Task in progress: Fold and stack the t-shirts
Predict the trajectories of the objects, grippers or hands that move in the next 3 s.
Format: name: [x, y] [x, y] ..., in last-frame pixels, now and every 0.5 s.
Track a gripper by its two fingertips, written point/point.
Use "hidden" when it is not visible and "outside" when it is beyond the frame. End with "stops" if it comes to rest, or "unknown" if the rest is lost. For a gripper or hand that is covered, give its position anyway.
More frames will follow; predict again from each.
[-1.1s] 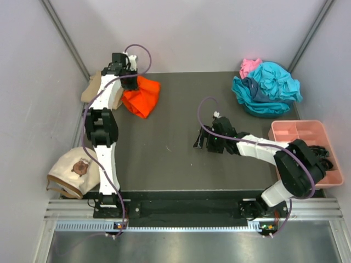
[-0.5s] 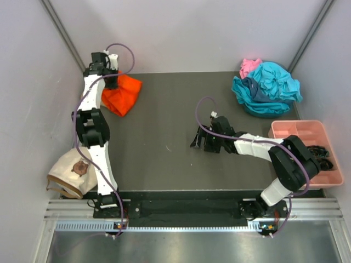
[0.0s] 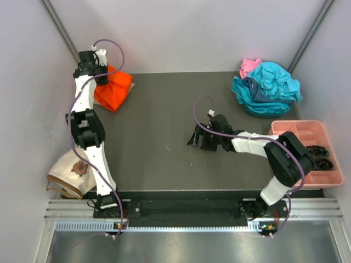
folded orange t-shirt: [112, 89] [105, 91] [104, 95] stops
robot's left gripper: [107, 82]/[107, 82] [99, 81]/[101, 81] [88, 79]/[105, 81] [96, 79]/[115, 77] [125, 97]/[143, 92] [129, 130]/[146, 124] [127, 136]/[144, 130]
robot's right gripper: [188, 144]/[200, 147] [186, 142]/[198, 145] [186, 142]/[198, 145] [186, 142]/[199, 145] [200, 134]/[217, 133] [222, 140]/[241, 140] [232, 144]/[251, 145]

